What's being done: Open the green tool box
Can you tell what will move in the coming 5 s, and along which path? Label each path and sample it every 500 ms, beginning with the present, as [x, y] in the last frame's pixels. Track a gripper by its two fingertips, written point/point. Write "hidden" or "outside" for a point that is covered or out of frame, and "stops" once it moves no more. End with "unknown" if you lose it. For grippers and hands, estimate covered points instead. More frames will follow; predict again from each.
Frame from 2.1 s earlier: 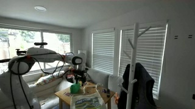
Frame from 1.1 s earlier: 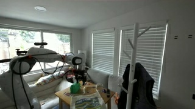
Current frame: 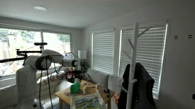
green tool box: [75, 88] [75, 88] [75, 88] [77, 87] [78, 86] [75, 83] [75, 82] [75, 82] [75, 83] [76, 82] [77, 83]
gripper: [81, 82]/[75, 82] [79, 83]/[73, 83] [78, 85]/[72, 85] [80, 85]/[76, 84] [81, 82]/[77, 81] [78, 81]/[74, 80] [77, 81]/[73, 78] [78, 81]/[76, 77] [78, 82]/[76, 78] [78, 82]/[77, 77] [79, 83]/[80, 78]

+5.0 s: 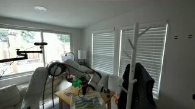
green tool box: [77, 83] [76, 85] [74, 87] [73, 86] [74, 85] [74, 85] [75, 86] [75, 86] [75, 88] [76, 88] [79, 90]
gripper: [79, 83]/[80, 78] [78, 85]/[78, 80] [77, 86]/[75, 82] [76, 85]/[75, 81] [76, 84]/[76, 80] [77, 84]/[77, 79] [78, 85]/[77, 80] [77, 85]/[77, 80] [77, 87]/[77, 82] [79, 88]/[80, 83] [82, 89]/[83, 82]

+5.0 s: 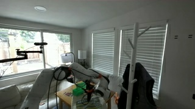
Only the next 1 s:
gripper: [82, 89]/[83, 82] [86, 87]/[85, 80] [87, 85]/[85, 78]

